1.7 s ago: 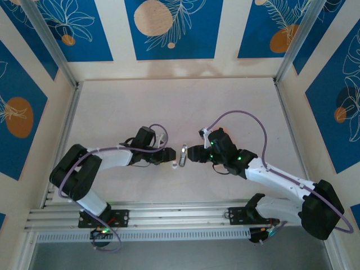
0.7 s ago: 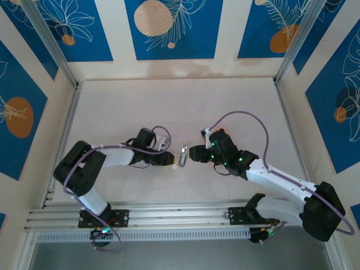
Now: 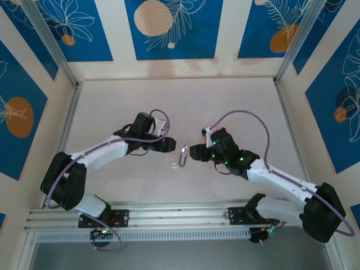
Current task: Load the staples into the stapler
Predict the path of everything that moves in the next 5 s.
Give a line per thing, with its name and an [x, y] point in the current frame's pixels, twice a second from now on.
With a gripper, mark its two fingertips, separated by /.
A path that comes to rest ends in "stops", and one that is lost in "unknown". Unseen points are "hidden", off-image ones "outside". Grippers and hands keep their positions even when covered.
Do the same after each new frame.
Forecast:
robot's left gripper: [167, 145]/[176, 147] [171, 138]/[179, 141] [177, 142]/[185, 145] [186, 143]/[192, 146] [190, 145]/[193, 150] [184, 153]/[187, 159] [166, 142]/[176, 148] [157, 144]/[168, 149] stops
robot's right gripper: [191, 149]/[199, 147] [191, 147]/[199, 145] [190, 149]/[198, 147] [195, 149]/[204, 149] [198, 148]/[206, 147] [197, 150]/[206, 150] [188, 150]/[197, 150] [184, 159]/[192, 159] [181, 156]/[189, 156] [183, 158]/[187, 158] [183, 159]/[187, 159]

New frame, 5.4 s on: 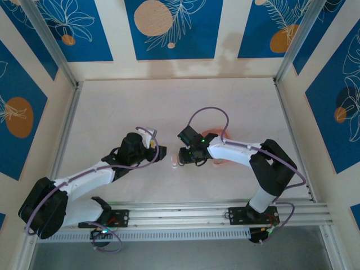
pink tray of staples: [220, 146] [220, 146] [220, 146] [220, 146] [220, 146] [220, 146] [217, 148] [209, 154] stops
robot's left gripper: [154, 143]/[166, 148] [152, 142]/[164, 146] [150, 143]/[162, 147] [147, 143]/[160, 147] [141, 140]/[156, 144] [140, 141]/[155, 145] [140, 141]/[155, 145] [128, 132]/[148, 136] [101, 131]/[123, 130] [101, 131]/[121, 130] [103, 128]/[123, 128]
robot's right gripper: [183, 159]/[190, 158] [177, 153]/[189, 150] [178, 159]/[188, 157] [182, 159]/[187, 158] [181, 155]/[191, 152] [203, 149]/[215, 148] [192, 158]/[203, 157] [190, 148]/[202, 147] [226, 121]/[245, 124] [229, 129]/[247, 130] [227, 125]/[244, 125]

